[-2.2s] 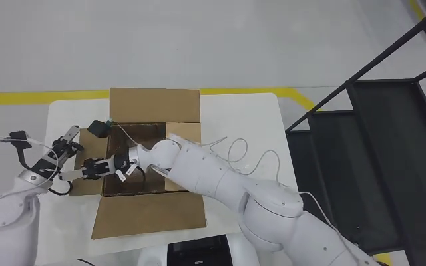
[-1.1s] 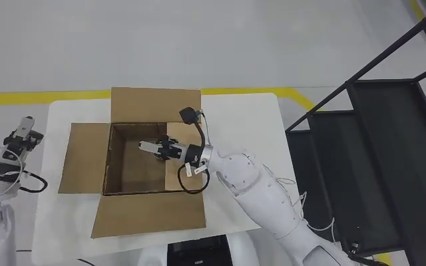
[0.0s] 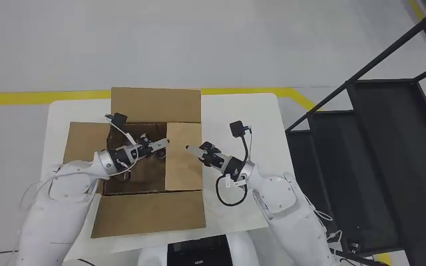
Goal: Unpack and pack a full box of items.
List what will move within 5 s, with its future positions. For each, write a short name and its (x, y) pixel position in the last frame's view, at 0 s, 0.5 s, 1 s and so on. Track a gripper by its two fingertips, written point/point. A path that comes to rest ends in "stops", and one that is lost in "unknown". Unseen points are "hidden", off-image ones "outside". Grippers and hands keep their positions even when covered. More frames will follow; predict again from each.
robot's left gripper: (157, 139)/(168, 142) (173, 138)/(180, 137) (194, 128)/(189, 125) (223, 133)/(221, 125) (194, 120)/(192, 121) (123, 112)/(118, 114) (104, 121)/(95, 121) stops
robot's right gripper: (187, 148)/(201, 149) (187, 151)/(200, 151) (199, 158)/(206, 153) (199, 169)/(208, 166) (200, 159)/(221, 166) (190, 163)/(213, 171) (181, 152)/(209, 154) (142, 155)/(173, 143) (138, 157)/(169, 144) (131, 166)/(166, 147) (134, 176)/(169, 150)

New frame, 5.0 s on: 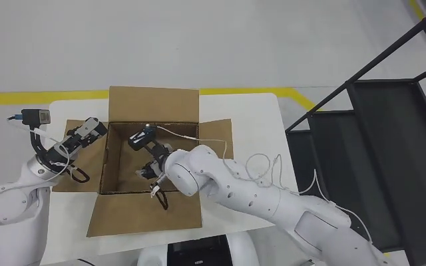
dark metal cylinder: hidden hidden hidden hidden hidden hidden hidden (160, 143) (169, 139) (208, 125) (246, 128)
robot's right gripper: (134, 176)/(169, 150) (135, 177)/(169, 151) (135, 177)/(169, 151) (137, 173)/(169, 148) (136, 168)/(168, 146) (144, 159)/(162, 148) (145, 147)/(158, 140) (153, 149)/(167, 140) (163, 148)/(176, 139) (200, 124)/(215, 117) (253, 126)/(267, 124)

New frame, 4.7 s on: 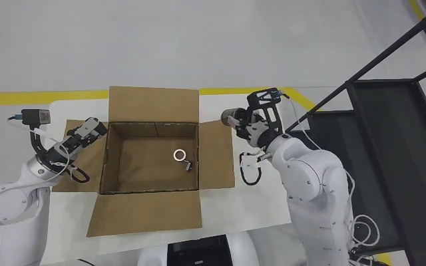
dark metal cylinder: (231, 117) (256, 136) (252, 142) (250, 145) (250, 146) hidden (250, 146) stops
robot's right gripper: (228, 118)/(243, 114) (253, 133)/(267, 132) (246, 140)/(258, 139) (243, 141)/(258, 141) (236, 119)/(275, 119) (170, 123)/(208, 106) (142, 149)/(178, 130) (142, 149)/(178, 130) (142, 149)/(178, 130) (141, 163)/(174, 141) (155, 169)/(184, 147)

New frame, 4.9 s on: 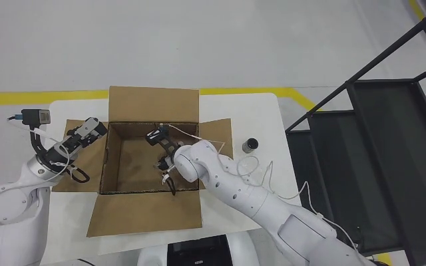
silver metal ring: hidden hidden hidden hidden hidden hidden hidden hidden (162, 160) (164, 149) (208, 138)
robot's right gripper: (152, 168)/(183, 147) (157, 164)/(187, 144) (158, 167)/(187, 147) (167, 159)/(185, 148) (174, 157)/(187, 147) (177, 156)/(187, 148) (164, 164)/(177, 153) (168, 162)/(173, 158) (165, 158)/(166, 157) (167, 146)/(167, 145) (209, 136)/(210, 136)

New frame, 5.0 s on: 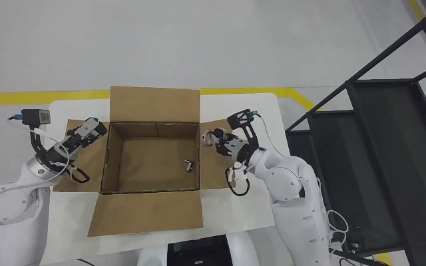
silver metal ring: (208, 138) (207, 138) (218, 137) (271, 146) (276, 152) (271, 155) (268, 157) stops
robot's right gripper: (209, 136)/(210, 136) (209, 136)/(209, 136) (212, 134)/(213, 134) (286, 143)/(287, 143) (278, 153)/(279, 153) (275, 153)/(276, 153) (263, 154)/(286, 155) (263, 132)/(296, 138) (201, 165)/(229, 144) (174, 171)/(203, 147) (174, 171)/(203, 147)

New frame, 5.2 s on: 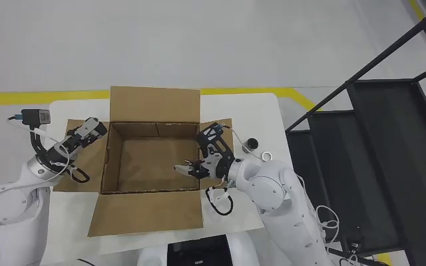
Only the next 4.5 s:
robot's right gripper: (174, 171)/(203, 147) (137, 170)/(171, 148) (142, 166)/(179, 159) (144, 167)/(181, 160) (151, 165)/(188, 163) (157, 162)/(193, 160) (142, 162)/(179, 160) (157, 162)/(193, 159) (144, 163)/(180, 162) (154, 167)/(190, 161)

